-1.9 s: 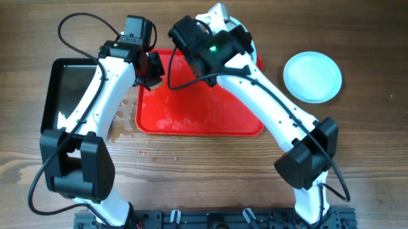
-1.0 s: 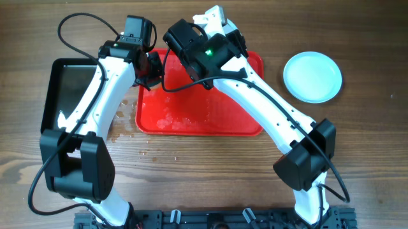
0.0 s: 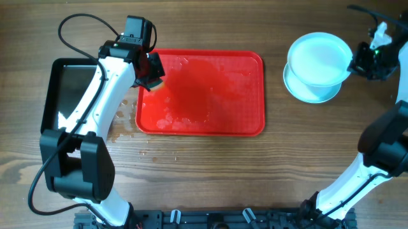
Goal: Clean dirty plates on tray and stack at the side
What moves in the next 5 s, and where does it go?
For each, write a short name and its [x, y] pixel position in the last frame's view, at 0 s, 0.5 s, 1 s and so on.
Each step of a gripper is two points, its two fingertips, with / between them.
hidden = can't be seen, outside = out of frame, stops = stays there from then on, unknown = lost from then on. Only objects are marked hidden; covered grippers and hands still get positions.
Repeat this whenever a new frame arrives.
light blue plate: [319, 59] [316, 70] [312, 76] stops
green and orange sponge: [153, 81] [153, 81] [126, 84] [86, 91] [84, 98] [81, 104] [81, 106] [81, 106] [79, 104] [77, 102] [76, 101]
robot's left gripper: [152, 74]/[152, 74] [152, 74]/[152, 74] [125, 67]/[125, 67] [64, 105]/[79, 85] [61, 87]/[78, 61] [75, 110]/[88, 92] [81, 122]/[96, 103] [76, 101]/[90, 80] [95, 75]/[107, 56] [175, 93]/[193, 91] [184, 97]/[184, 97]
robot's right gripper: [350, 69]/[350, 69] [336, 70]/[354, 84] [256, 66]/[276, 76] [203, 81]/[226, 83] [228, 75]/[259, 71] [231, 82]/[261, 80] [230, 79]/[261, 77] stops

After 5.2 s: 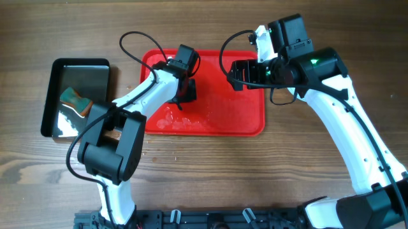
robot's left gripper: [180, 96]/[186, 96] [159, 82]/[190, 78] [123, 79]/[155, 68] [123, 79]/[155, 68] [123, 79]/[155, 68] [123, 79]/[155, 68] [123, 79]/[155, 68] [123, 79]/[155, 68] [129, 89]/[161, 81] [127, 123]/[155, 115] [121, 129]/[149, 123]
robot's right gripper: [228, 78]/[259, 76] [233, 81]/[265, 79] [284, 129]/[325, 132] [286, 123]/[326, 126] [295, 107]/[330, 107] [294, 116]/[324, 116] [300, 116]/[335, 116] stops

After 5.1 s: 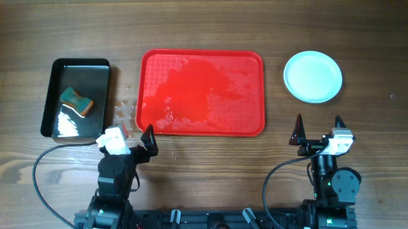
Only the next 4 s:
robot's left gripper: [121, 131]/[149, 126] [104, 125]/[134, 121] [104, 123]/[136, 121] [107, 121]/[141, 123] stops

